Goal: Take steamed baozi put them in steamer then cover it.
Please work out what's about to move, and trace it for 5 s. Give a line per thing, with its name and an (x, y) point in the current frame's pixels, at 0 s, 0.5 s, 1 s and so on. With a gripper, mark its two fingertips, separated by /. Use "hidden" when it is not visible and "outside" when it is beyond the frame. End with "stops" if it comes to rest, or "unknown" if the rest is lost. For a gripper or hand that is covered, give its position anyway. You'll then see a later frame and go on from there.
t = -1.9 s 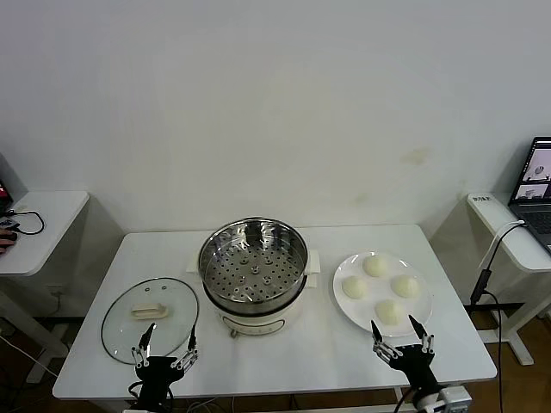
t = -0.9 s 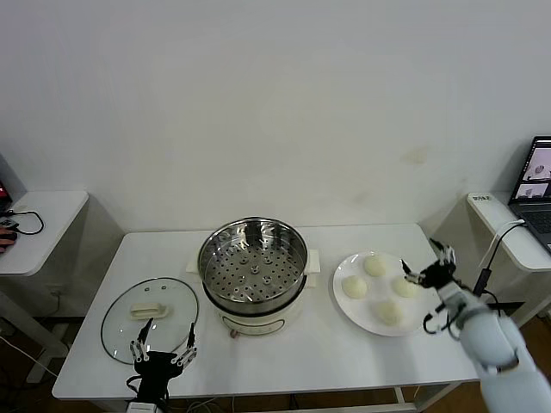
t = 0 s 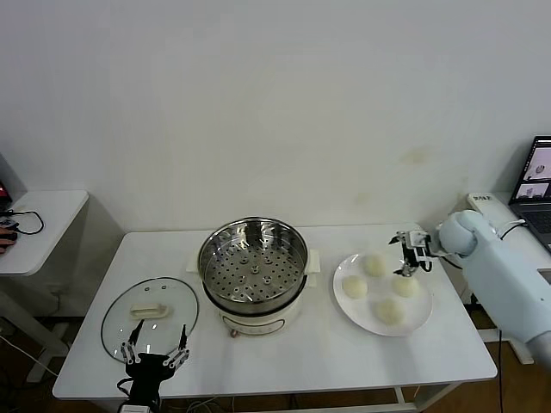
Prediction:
white baozi: (375, 266) (375, 266) (375, 266) (375, 265) (378, 261) (364, 228) (329, 181) (285, 210) (261, 232) (253, 242) (251, 244)
robot's left gripper: (146, 322)/(187, 327) (143, 321)/(184, 326) (141, 319)/(183, 324) (141, 319)/(183, 323) (142, 318)/(183, 322) (144, 315)/(186, 320) (140, 310)/(182, 316) (135, 305)/(177, 310) (130, 302)/(173, 305) stops
robot's right gripper: (391, 248)/(393, 276) (385, 253)/(388, 279) (378, 252)/(381, 277) (376, 255)/(378, 276) (379, 254)/(380, 272) (374, 217)/(375, 236) (320, 169)/(324, 191) (270, 202)/(284, 221) (251, 228)/(269, 241) (246, 238)/(266, 248) (243, 220)/(268, 238)

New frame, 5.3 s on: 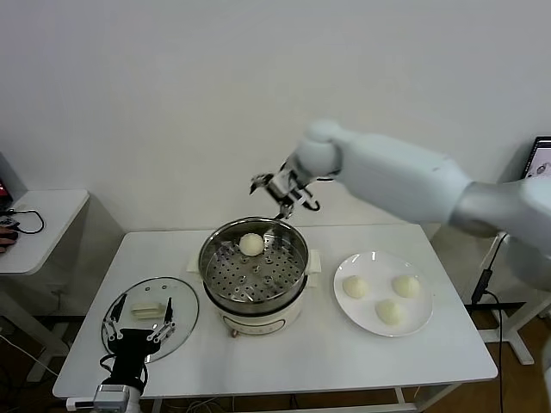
white baozi: (354, 286) (354, 286) (354, 286) (354, 286) (354, 286) (353, 286) (356, 274) (337, 209) (270, 215) (236, 247) (229, 264)
robot's right gripper: (260, 188)/(279, 216) (344, 207)/(352, 240) (373, 257)/(377, 288) (360, 267)/(364, 296) (355, 272)/(358, 299) (355, 276)/(356, 297) (358, 263)/(359, 280) (331, 197)/(331, 218) (264, 209)/(263, 231) (238, 246)/(236, 266) (233, 256)/(230, 276)

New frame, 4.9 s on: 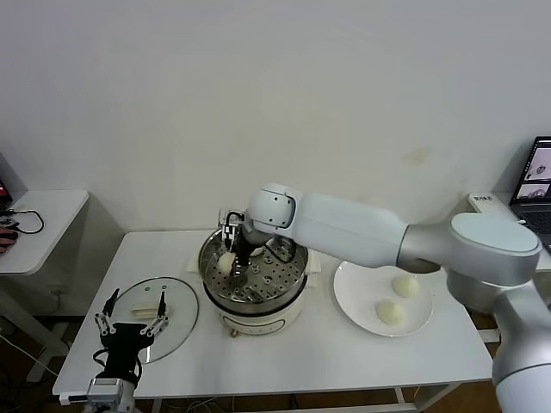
white baozi: (389, 311) (389, 311) (389, 311) (389, 311) (389, 311) (389, 311) (389, 311) (389, 311) (392, 311) (393, 274) (337, 224)
robot's left gripper: (121, 291)/(165, 294) (121, 291)/(166, 295) (126, 289)/(171, 293) (135, 292)/(179, 298) (134, 297)/(177, 302) (126, 300)/(170, 304) stops
robot's right gripper: (233, 255)/(231, 275) (234, 251)/(231, 278) (263, 214)/(263, 245) (359, 221)/(361, 253) (408, 271)/(414, 303) (399, 288)/(407, 318) (388, 296)/(396, 326) (388, 300)/(395, 325) (393, 302)/(398, 321) (390, 263)/(393, 282) (333, 202)/(337, 224)

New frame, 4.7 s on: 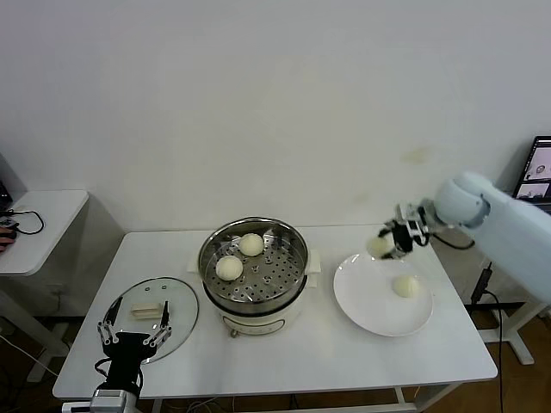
white baozi: (380, 246) (308, 209) (263, 245) (254, 269) (248, 287) stops
robot's left gripper: (124, 299)/(168, 303) (120, 298)/(165, 302) (112, 297)/(158, 300) (108, 295)/(154, 297) (108, 294)/(154, 296) (109, 292)/(155, 295) (109, 289)/(155, 292) (117, 288)/(162, 293) (120, 292)/(165, 297) (112, 297)/(158, 301) (113, 297)/(158, 302)
robot's right gripper: (375, 234)/(378, 254) (300, 201)/(306, 223) (254, 242)/(266, 260) (244, 275)/(261, 288) (242, 287)/(263, 297) (237, 263)/(267, 280) (270, 209)/(290, 239) (369, 205)/(373, 237) (418, 246)/(421, 276) (413, 264)/(416, 292) (409, 272)/(411, 299)

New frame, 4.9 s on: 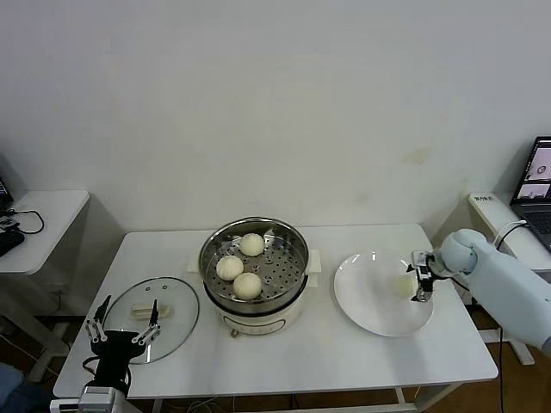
white baozi: (405, 286) (407, 278) (408, 271) (379, 229) (314, 209) (276, 233) (272, 255) (277, 261) stops
robot's right gripper: (410, 273)/(412, 300) (409, 275)/(410, 297) (410, 267)/(411, 285) (381, 213)/(380, 234) (310, 193)/(308, 215) (280, 229)/(278, 250) (279, 247)/(277, 267) (283, 249)/(281, 273) (284, 231)/(280, 260) (294, 199)/(281, 230) (360, 167)/(327, 188)

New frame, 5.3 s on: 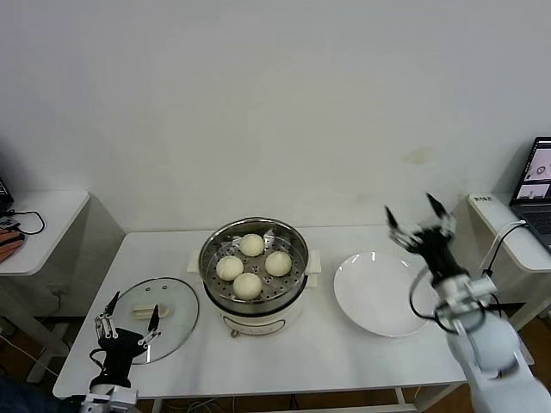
glass lid with cream handle: (150, 320) (150, 320) (150, 320) (150, 320) (150, 320) (150, 317) (145, 313) (129, 304) (113, 288) (156, 259) (207, 244)
robot's left gripper: (121, 293)/(159, 306) (137, 303)/(151, 325) (133, 293)/(138, 316) (138, 287)/(142, 309) (142, 282)/(147, 304) (145, 286)/(149, 298) (145, 288)/(146, 290) (124, 279)/(126, 280) (99, 256)/(100, 258) (144, 228)/(145, 230) (199, 214)/(200, 216)
robot's right gripper: (433, 196)/(393, 205) (503, 252)/(457, 250) (535, 273)/(484, 267) (548, 277)/(495, 270) (547, 280)/(494, 273) (545, 280)/(492, 273) (544, 278)/(490, 272) (541, 273)/(487, 268) (526, 271)/(474, 267) (507, 270)/(455, 266) (486, 270)/(436, 266)

